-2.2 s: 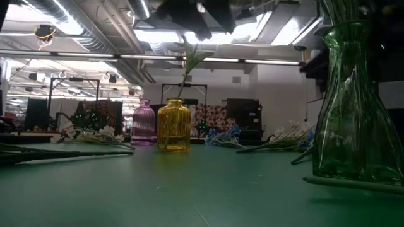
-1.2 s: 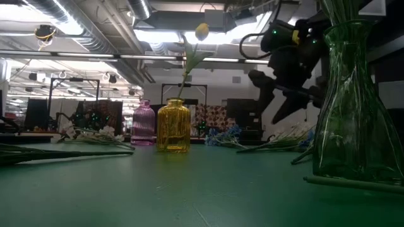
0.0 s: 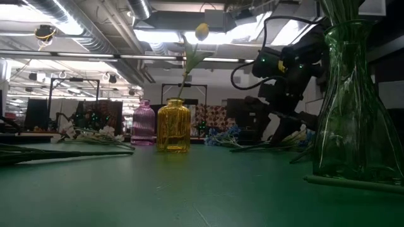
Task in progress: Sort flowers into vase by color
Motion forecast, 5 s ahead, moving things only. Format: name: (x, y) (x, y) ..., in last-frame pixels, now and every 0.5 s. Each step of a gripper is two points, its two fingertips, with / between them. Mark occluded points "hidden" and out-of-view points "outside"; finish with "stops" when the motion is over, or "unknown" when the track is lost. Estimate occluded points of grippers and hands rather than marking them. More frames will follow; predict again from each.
white flower sprig: (280, 138) (280, 138) (282, 136) (290, 116) (292, 67) (282, 21) hidden hidden hidden hidden hidden
robot's right gripper: (267, 144)/(253, 138) (266, 153)/(254, 147) (262, 147)/(260, 146) (268, 120)/(267, 119) (273, 64)/(272, 64) outside outside outside outside outside outside

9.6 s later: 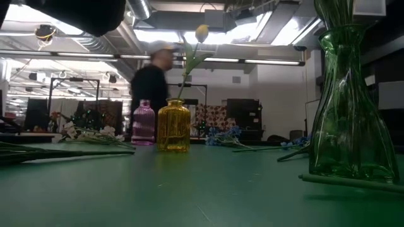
white flower sprig: hidden hidden hidden hidden hidden (330, 9) (331, 19) (332, 27) (333, 28) stops
robot's left gripper: outside outside outside outside outside outside outside outside outside (152, 27)/(171, 16) (105, 61)/(130, 61)

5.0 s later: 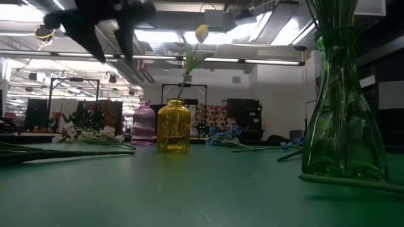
white flower sprig: (93, 136) (93, 136) (93, 136) (93, 136) (93, 136) (93, 136) (94, 136) (98, 132) (103, 112) (109, 88) (97, 67)
robot's left gripper: (105, 61)/(130, 61) (114, 63)/(137, 60) (115, 115)/(139, 107) (112, 130)/(132, 123) (117, 134)/(133, 127) (116, 147)/(131, 143) (122, 146)/(127, 145) (128, 144)/(129, 144) (125, 126)/(125, 126) (127, 90)/(127, 90) (141, 48)/(141, 48)

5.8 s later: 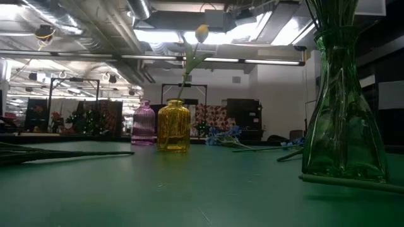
white flower sprig: (79, 33) (85, 43) (78, 66) (67, 95) (67, 113) (68, 131) (68, 134) (68, 134) (67, 134) (18, 139) (61, 98)
robot's left gripper: outside outside outside outside (126, 18)/(126, 1) (88, 83)/(70, 78) (58, 135)/(25, 136) (63, 139)/(30, 142) (52, 156)/(18, 158) (40, 158)/(39, 158) (72, 126)/(71, 126)

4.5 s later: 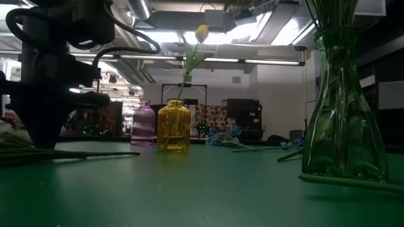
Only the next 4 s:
white flower sprig: (18, 139) (61, 98) (104, 57) (120, 32) (136, 8) hidden hidden (207, 2) (207, 8)
robot's left gripper: (40, 158)/(39, 158) (72, 126)/(71, 126) (138, 56)/(138, 56) (154, 10)/(154, 10) outside outside outside outside outside

